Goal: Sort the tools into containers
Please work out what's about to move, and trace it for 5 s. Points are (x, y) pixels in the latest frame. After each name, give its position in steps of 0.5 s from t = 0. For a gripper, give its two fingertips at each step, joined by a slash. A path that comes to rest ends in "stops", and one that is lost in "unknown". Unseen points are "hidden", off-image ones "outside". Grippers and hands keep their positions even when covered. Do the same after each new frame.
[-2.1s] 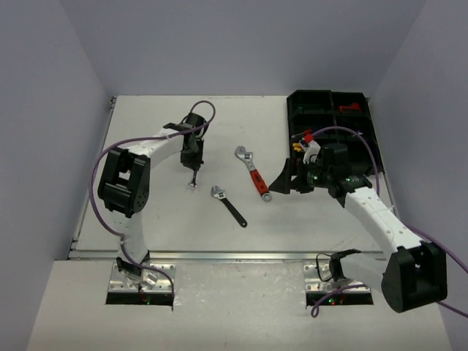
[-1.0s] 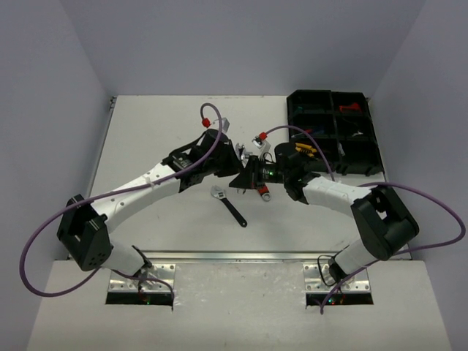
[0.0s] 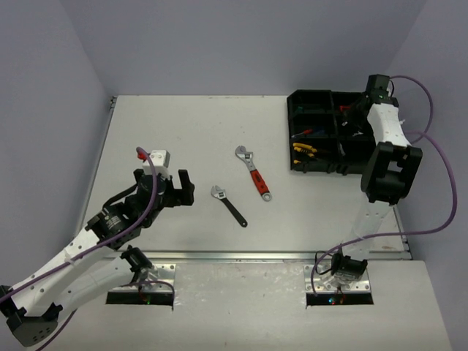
small silver wrench: (351, 122) (353, 128) (355, 134) stops
red-handled adjustable wrench: (253, 173) (253, 173) (253, 173) (253, 173) (253, 173) (253, 173) (253, 173) (253, 173) (254, 174) (256, 177) (262, 162)
robot's left gripper: (164, 183)/(192, 185) (166, 179)/(193, 183) (165, 179)/(193, 182) (144, 184)/(172, 178) (146, 181)/(174, 176) (152, 180)/(180, 177) (155, 180)/(184, 178) stops
robot's right gripper: (345, 121)/(345, 121) (340, 130)/(343, 132) (327, 107)/(346, 121) (248, 145)/(272, 141) (225, 189)/(245, 177) (239, 171)/(256, 161) (238, 161)/(251, 153) (246, 167)/(255, 163) (249, 167)/(252, 165) (251, 170)/(254, 169) (261, 153)/(265, 152)

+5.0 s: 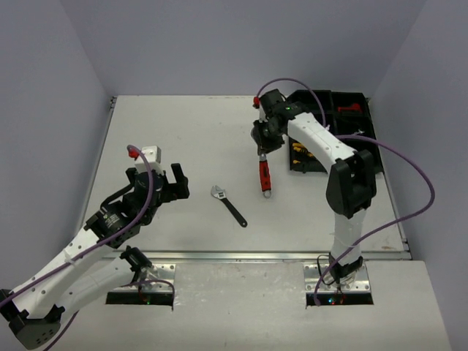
red-handled adjustable wrench: (262, 162) (279, 157) (295, 153) (330, 151) (350, 159) (349, 163) stops
robot's left gripper: (157, 180)/(185, 179) (157, 179)/(185, 179) (158, 180)/(186, 179) (161, 180)/(189, 180) (161, 179)/(189, 180) (161, 179)/(189, 180) (162, 179)/(189, 180) (163, 180)/(190, 181) (157, 180)/(185, 179) (130, 182)/(157, 171) (140, 181)/(169, 174)
robot's right gripper: (261, 153)/(265, 152) (279, 148)/(283, 148) (300, 143)/(305, 143) (350, 144)/(355, 145) (353, 147)/(356, 149) (354, 146)/(354, 146) (349, 159)/(349, 159) (349, 148)/(351, 149) (295, 116)/(321, 121) (218, 203)/(238, 190) (222, 204)/(230, 199)

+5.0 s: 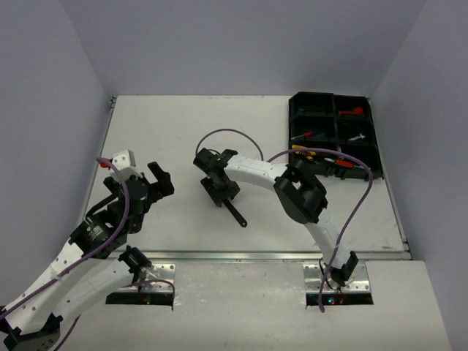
black-handled adjustable wrench: (229, 205) (229, 207) (236, 195) (322, 139) (351, 135) (347, 159) (347, 162) (347, 165) stops
robot's left gripper: (140, 181)/(168, 174) (141, 180)/(169, 174) (141, 180)/(170, 174) (142, 180)/(170, 174) (144, 179)/(172, 174) (144, 178)/(172, 174) (144, 178)/(172, 174) (144, 178)/(172, 174) (138, 176)/(166, 169) (128, 176)/(157, 167) (130, 179)/(159, 171)
robot's right gripper: (221, 205)/(231, 198) (226, 202)/(226, 202) (232, 191)/(234, 190) (324, 133)/(326, 134) (355, 131)/(356, 132) (350, 156)/(351, 158) (351, 158)/(351, 159) (354, 142)/(360, 158) (318, 128)/(341, 138) (320, 186)/(347, 185) (321, 189)/(348, 190)

